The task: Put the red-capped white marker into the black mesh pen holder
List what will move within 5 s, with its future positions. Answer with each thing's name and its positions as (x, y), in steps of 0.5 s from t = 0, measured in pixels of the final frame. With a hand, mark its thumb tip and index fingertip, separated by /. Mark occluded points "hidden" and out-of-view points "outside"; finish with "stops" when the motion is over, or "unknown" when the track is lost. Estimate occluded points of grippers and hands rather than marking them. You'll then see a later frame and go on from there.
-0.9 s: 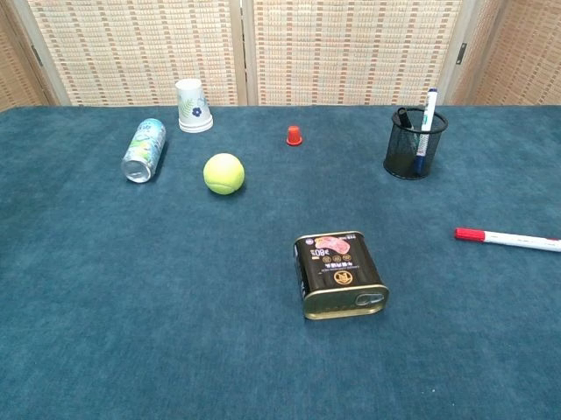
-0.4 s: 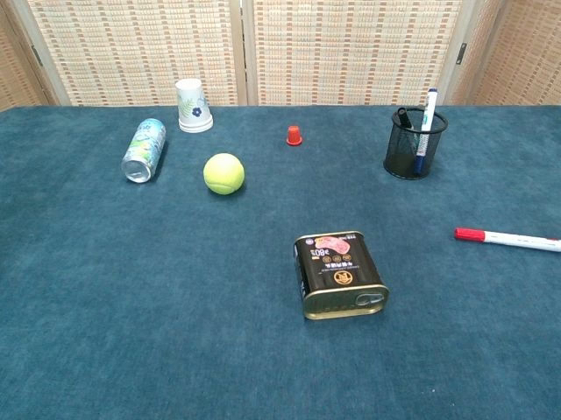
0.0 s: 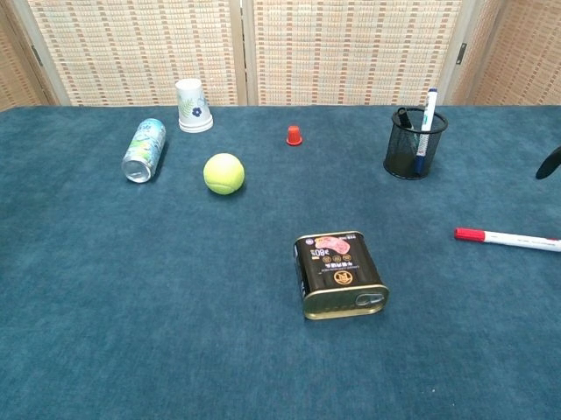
red-capped white marker: (511, 240) (511, 240) (511, 240) (510, 239) (510, 237) (503, 219) (482, 155) (479, 88) (467, 68) (436, 79) (418, 89)
five-fingered robot hand: (559, 236)/(538, 177) (511, 248)/(493, 206) (507, 250)/(494, 219) (503, 248)/(498, 228) (501, 245)/(502, 229) (495, 226)/(496, 211) (474, 163)/(478, 146) (472, 94)/(478, 81) (462, 72)/(469, 63) (431, 82)/(437, 73) (412, 91)/(418, 82)

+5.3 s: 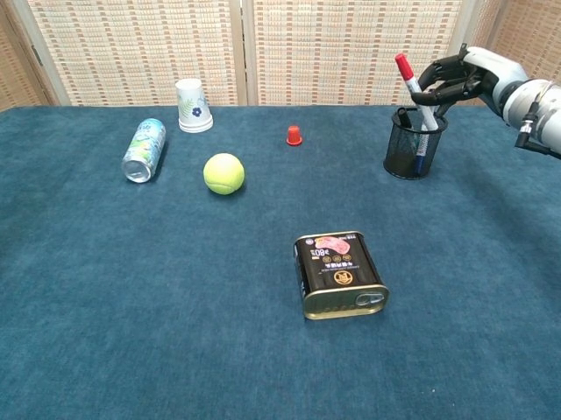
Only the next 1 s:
red-capped white marker: (418, 94) (412, 119) (406, 132)
five-fingered robot hand: (413, 97)/(418, 87) (418, 104)/(418, 83) (434, 119)/(424, 63)

